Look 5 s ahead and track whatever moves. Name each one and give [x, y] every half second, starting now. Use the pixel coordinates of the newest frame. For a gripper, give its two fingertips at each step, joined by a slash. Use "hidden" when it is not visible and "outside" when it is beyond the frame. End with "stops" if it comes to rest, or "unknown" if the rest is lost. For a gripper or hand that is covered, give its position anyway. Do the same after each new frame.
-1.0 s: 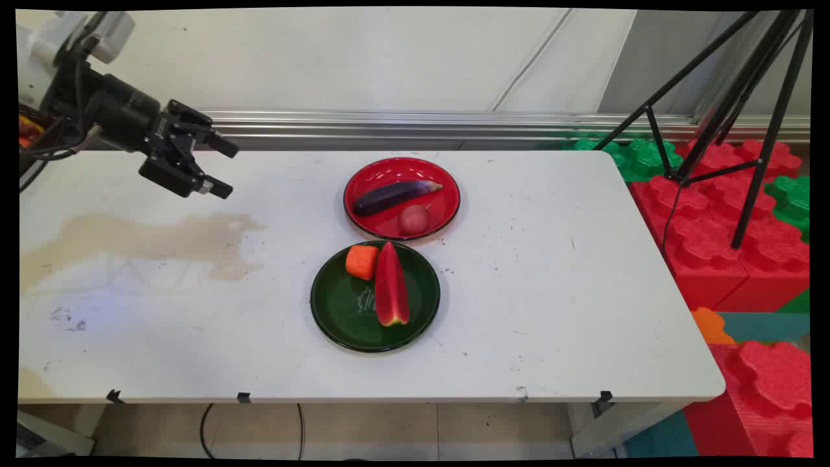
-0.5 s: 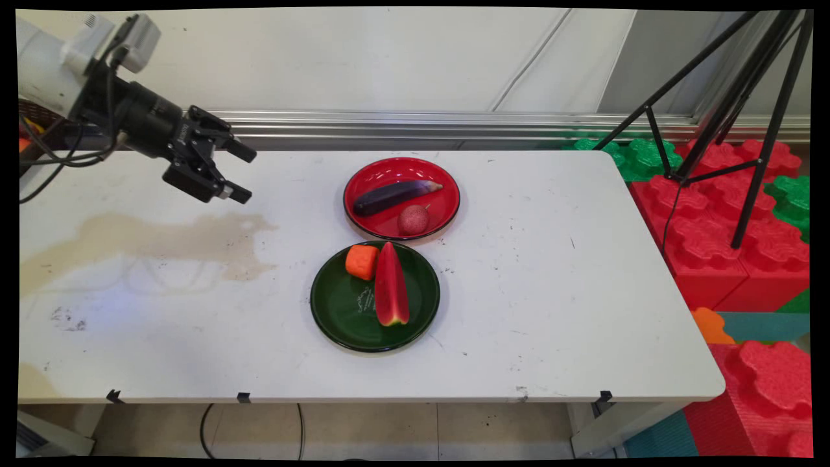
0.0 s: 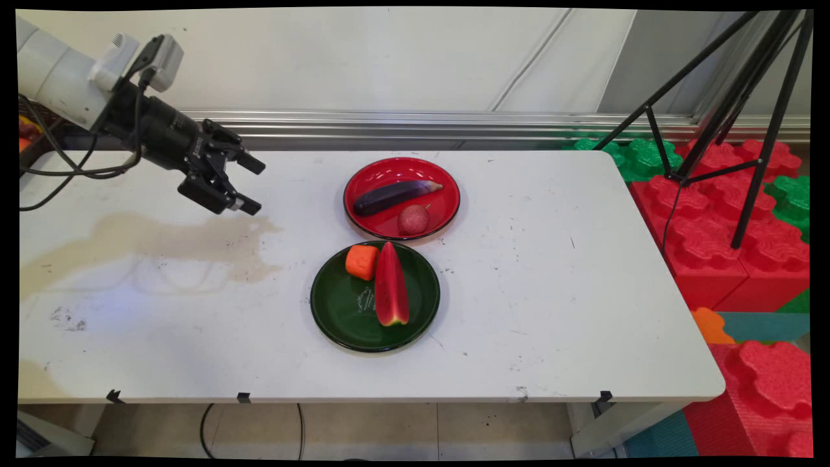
black robot gripper: [258, 210]/[263, 169] [266, 216]/[272, 176] [271, 218]/[276, 177] [276, 222]/[281, 181] [285, 232]/[290, 189] [302, 248]/[308, 206] [318, 265]/[326, 223] [330, 274]/[343, 232] [340, 278]/[358, 237] [347, 278]/[364, 239] [352, 273]/[364, 240]

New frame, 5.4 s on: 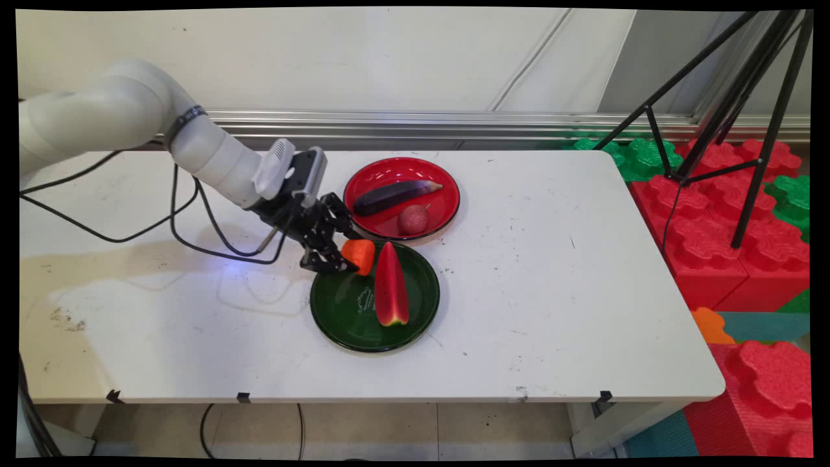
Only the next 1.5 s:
orange carrot piece: [358, 257] [332, 246] [299, 244] [275, 249]
black robot gripper: [357, 270]/[364, 241] [329, 259]/[338, 231] [297, 257]/[305, 230] [272, 263]/[280, 235]

